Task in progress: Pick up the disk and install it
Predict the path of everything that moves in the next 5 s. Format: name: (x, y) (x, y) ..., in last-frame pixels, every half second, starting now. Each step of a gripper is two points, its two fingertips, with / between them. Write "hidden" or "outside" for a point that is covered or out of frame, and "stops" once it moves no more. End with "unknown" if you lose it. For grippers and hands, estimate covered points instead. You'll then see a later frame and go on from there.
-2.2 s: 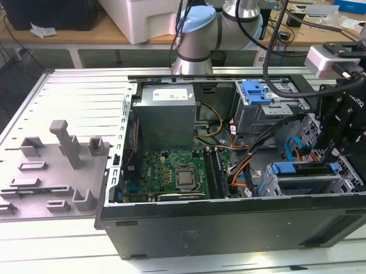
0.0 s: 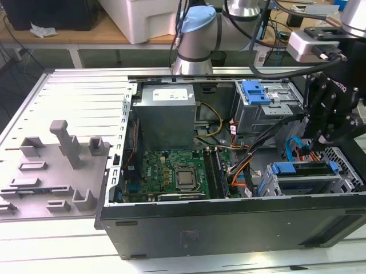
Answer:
gripper: (309, 136)/(317, 147) (306, 137)/(314, 148) (306, 138)/(313, 149) (305, 139)/(312, 150) (305, 140)/(313, 151) (307, 142)/(314, 153) (308, 145)/(313, 153) (308, 146)/(313, 154) (310, 149)/(311, 151) stops

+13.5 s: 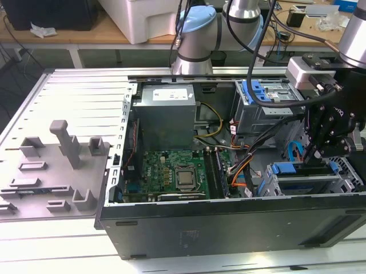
gripper: (311, 158)/(312, 160) (311, 158)/(312, 161) (310, 158)/(312, 161) (310, 159)/(312, 161) (310, 159)/(312, 162) (310, 159)/(312, 162) (310, 159)/(312, 162) (308, 155)/(314, 166) (307, 153)/(315, 167) (308, 151)/(317, 165) (310, 147)/(318, 161)

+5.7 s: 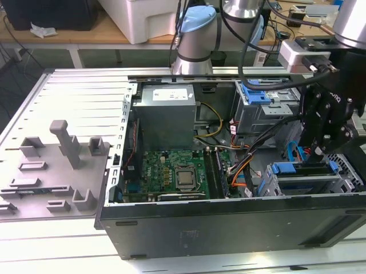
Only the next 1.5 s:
gripper: (305, 144)/(313, 158) (304, 147)/(306, 152) (301, 149)/(301, 150) (301, 149)/(301, 150)

